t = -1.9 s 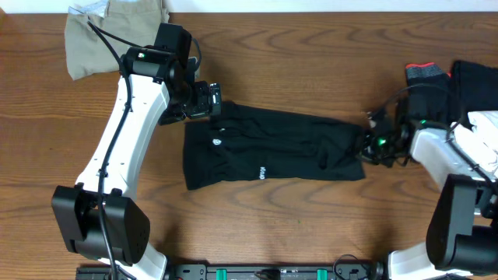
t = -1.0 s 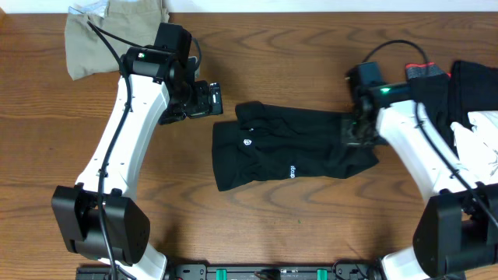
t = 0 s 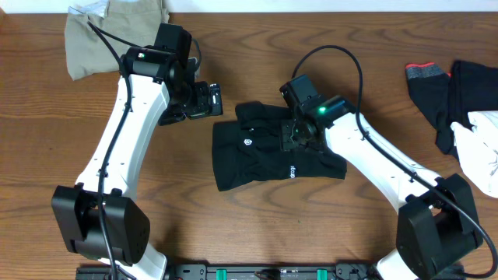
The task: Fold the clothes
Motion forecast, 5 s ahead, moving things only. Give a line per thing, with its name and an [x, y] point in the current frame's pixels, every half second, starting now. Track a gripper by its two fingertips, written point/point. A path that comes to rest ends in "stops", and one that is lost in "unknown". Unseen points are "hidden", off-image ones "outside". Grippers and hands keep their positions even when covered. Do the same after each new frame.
robot's right gripper: [283, 140]/[303, 140] [314, 113]/[322, 114] [309, 129]/[309, 129] [297, 130]/[297, 130] [309, 135]/[309, 135] [300, 166]/[300, 166] [305, 167]/[306, 168] [310, 129]/[314, 130] [305, 130]/[306, 131] [310, 138]/[314, 139] [303, 169]/[306, 170]

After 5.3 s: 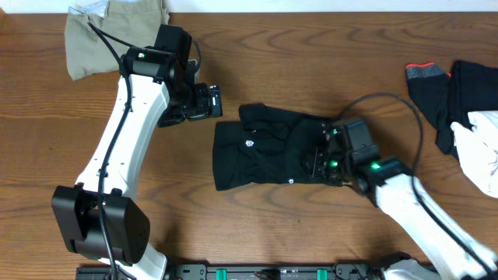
robot's left gripper: [181, 118]/[218, 113] [180, 128]/[215, 121] [186, 147]/[214, 137] [204, 158]/[226, 147] [207, 157]/[227, 146] [206, 151]/[227, 141] [198, 149]/[218, 137] [203, 152]/[221, 139] [225, 152]/[243, 143] [235, 149]/[252, 140] [242, 145]/[256, 139]
robot's right gripper: [301, 159]/[316, 162] [315, 163]/[350, 171] [322, 161]/[357, 171] [321, 163]/[356, 173] [321, 167]/[357, 177] [322, 172]/[358, 181] [323, 174]/[359, 182] [323, 174]/[359, 182] [322, 173]/[358, 181] [322, 174]/[359, 182] [321, 168]/[356, 176]

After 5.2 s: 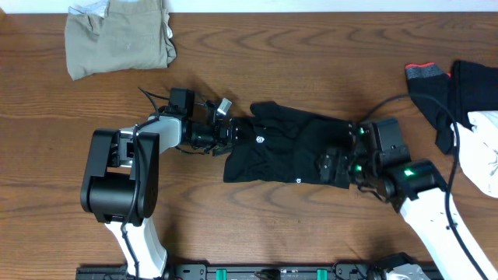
black garment with white logos: [287, 148] [287, 148] [287, 148] [284, 152] [284, 152] [289, 152] [295, 154] [272, 153] [251, 151] [237, 149] [250, 149]
robot's left gripper: [242, 145]/[256, 139] [242, 145]/[256, 137] [242, 145]/[256, 137] [242, 145]/[256, 137] [242, 145]/[256, 137] [249, 150]/[260, 146] [253, 153]/[253, 153] [227, 154]/[227, 153] [203, 137]/[203, 137] [216, 135]/[217, 135] [241, 134]/[242, 134]
robot's right gripper: [315, 157]/[350, 165] [293, 144]/[303, 145] [272, 133]/[272, 133] [257, 147]/[257, 147] [259, 136]/[259, 136] [300, 130]/[304, 131] [321, 148]/[324, 148] [334, 157]/[338, 158] [343, 153]/[356, 156] [344, 156]/[358, 160] [325, 156]/[336, 159]

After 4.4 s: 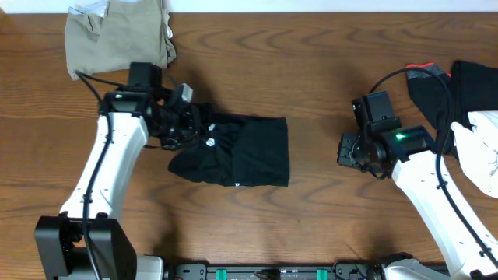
black garment with white logos: [235, 149] [245, 150] [262, 149] [269, 150] [271, 154] [272, 157] [271, 157] [272, 154] [272, 151] [274, 150] [278, 146]
robot's left gripper: [208, 135]/[209, 134] [237, 136]/[237, 136] [258, 134]/[258, 134] [263, 134]/[264, 134] [279, 144]/[280, 144] [274, 153]/[283, 154] [275, 146]/[309, 147] [281, 119]/[317, 125] [157, 125]/[195, 107] [134, 143]/[168, 117] [134, 145]/[168, 119]
robot's right gripper: [344, 154]/[358, 157] [331, 157]/[342, 160] [312, 151]/[320, 153] [302, 155]/[308, 157] [295, 157]/[301, 159] [295, 158]/[300, 160] [307, 170]/[312, 171] [334, 150]/[345, 154] [287, 131]/[288, 131] [257, 153]/[257, 153] [277, 149]/[277, 149]

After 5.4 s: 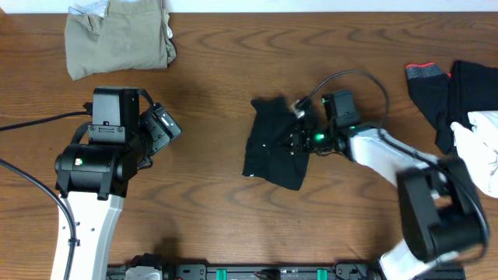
robot's right gripper: [277, 142]/[278, 142] [285, 110]/[287, 109] [271, 114]/[273, 114] [277, 120]/[279, 121] [280, 121]/[285, 122] [254, 166]/[258, 166] [264, 153]/[266, 154] [258, 148]/[259, 148] [248, 166]/[248, 166] [258, 141]/[258, 141] [244, 176]/[244, 176]

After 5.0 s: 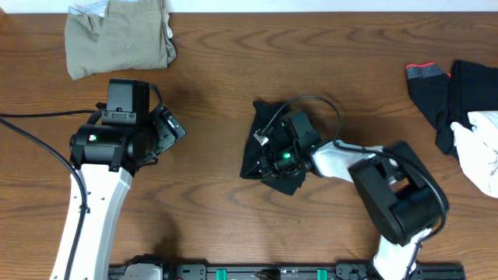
robot's left gripper: [139, 152]/[173, 127] [139, 152]/[173, 127] [139, 151]/[173, 127] [139, 152]/[173, 127] [152, 141]/[189, 123] [179, 137]/[213, 127] [214, 138]/[241, 133] [229, 143]/[251, 140] [239, 145]/[257, 141] [250, 151]/[266, 148] [255, 153]/[271, 150]
robot's right gripper: [244, 176]/[244, 176] [251, 151]/[251, 151] [270, 110]/[271, 110] [265, 117]/[265, 117] [280, 92]/[282, 95] [326, 138]/[358, 153] [340, 160]/[376, 175] [340, 161]/[377, 176] [340, 160]/[377, 175] [336, 153]/[372, 168] [322, 159]/[353, 174]

